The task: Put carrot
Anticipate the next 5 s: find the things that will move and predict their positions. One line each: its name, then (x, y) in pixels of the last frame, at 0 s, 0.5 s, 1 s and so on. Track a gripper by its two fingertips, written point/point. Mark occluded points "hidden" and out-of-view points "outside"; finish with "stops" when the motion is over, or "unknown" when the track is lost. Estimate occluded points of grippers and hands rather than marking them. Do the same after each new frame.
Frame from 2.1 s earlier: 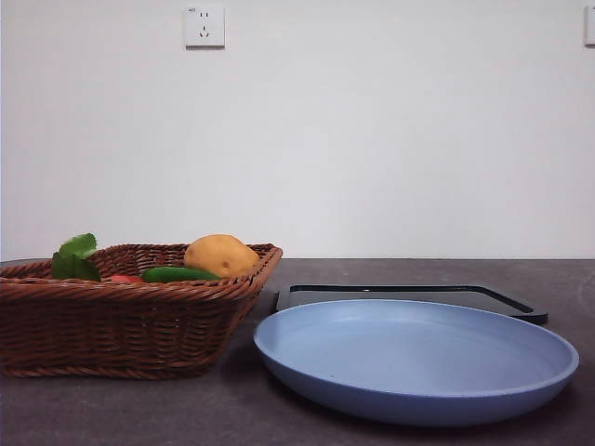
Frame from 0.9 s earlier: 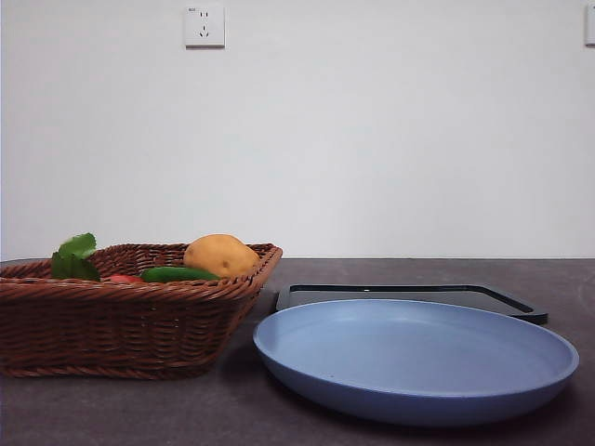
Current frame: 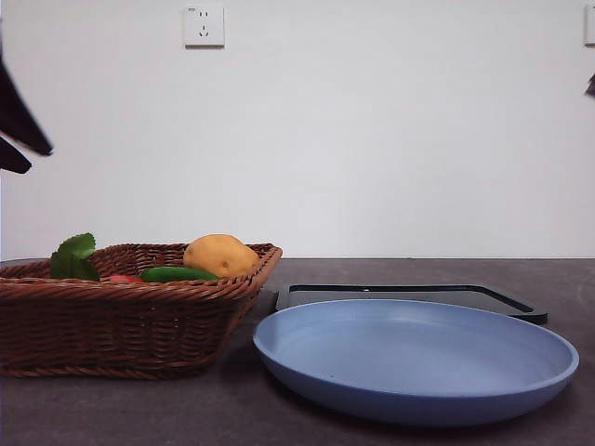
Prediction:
carrot with green leaves: (100, 282) (100, 282) (100, 282) (100, 282) (100, 282) (184, 234) (318, 154) (376, 271) (424, 314) (403, 238) (384, 275)
blue plate: (416, 361) (416, 360) (438, 338) (450, 332) (447, 329) (446, 327) (444, 326) (443, 326) (448, 328) (417, 253) (393, 288)
left gripper: (28, 169)/(50, 151) (39, 164)/(74, 134) (31, 176)/(80, 152) (102, 223)/(151, 222) (82, 275)/(134, 284) (172, 237)/(219, 245) (318, 145)/(364, 157) (382, 264)/(424, 282) (399, 219)/(447, 210) outside outside
right gripper: outside (520, 344)/(569, 356) (559, 330)/(571, 342) (571, 319)/(583, 332) (568, 316)/(579, 328) (566, 315)/(578, 327) (564, 314)/(576, 326) (564, 314)/(576, 326) (570, 316)/(581, 328) (504, 245)/(515, 249) (469, 266)/(485, 274)

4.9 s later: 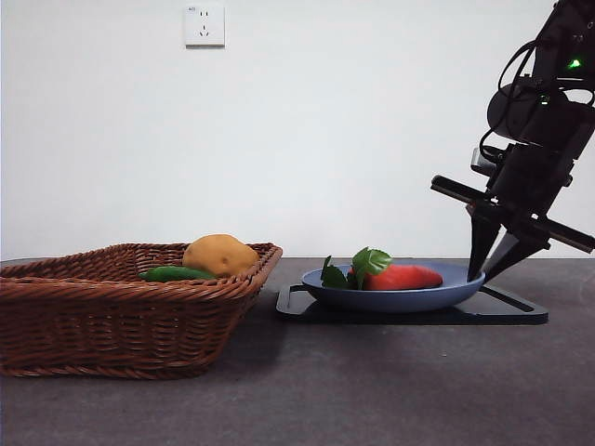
right gripper: (470, 281)/(479, 285) (467, 210)/(509, 228) (501, 100)/(513, 100) (494, 38)/(499, 36) outside outside outside outside outside outside outside

